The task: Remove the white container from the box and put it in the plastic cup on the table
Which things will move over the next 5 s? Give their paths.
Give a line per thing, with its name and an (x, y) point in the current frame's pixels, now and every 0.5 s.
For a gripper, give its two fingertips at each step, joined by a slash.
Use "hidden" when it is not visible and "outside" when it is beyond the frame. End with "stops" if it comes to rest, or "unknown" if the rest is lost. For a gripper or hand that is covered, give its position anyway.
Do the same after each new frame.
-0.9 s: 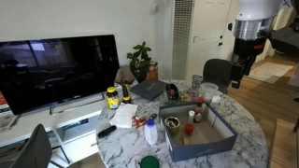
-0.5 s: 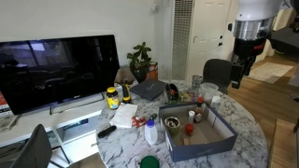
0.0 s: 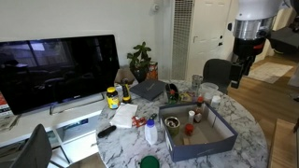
gripper: (243, 75)/(234, 87) (212, 85)/(200, 93) (204, 106)/(194, 115) (200, 107)/(191, 117) (195, 104)/(192, 116) (192, 102)/(190, 114) (193, 100)/(196, 111) (193, 109)/(196, 120) (190, 106)/(192, 116) (190, 108)/(191, 114) (191, 110)/(192, 116)

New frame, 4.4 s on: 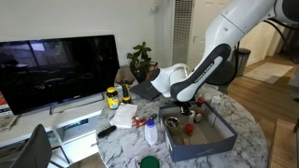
small white container: (191, 117) (191, 113) (190, 110) (191, 104) (208, 79) (221, 67) (224, 77) (222, 77) (218, 76) (209, 79) (205, 90)
gripper: (190, 106)/(190, 114) (191, 110)/(192, 117) (191, 111)/(192, 116) (190, 96)/(190, 101) (205, 58)/(203, 63) (224, 59)/(222, 65) (226, 73)/(225, 77) (227, 73)/(225, 78) (217, 70)/(217, 74) (210, 67)/(210, 71) (209, 63)/(207, 71)

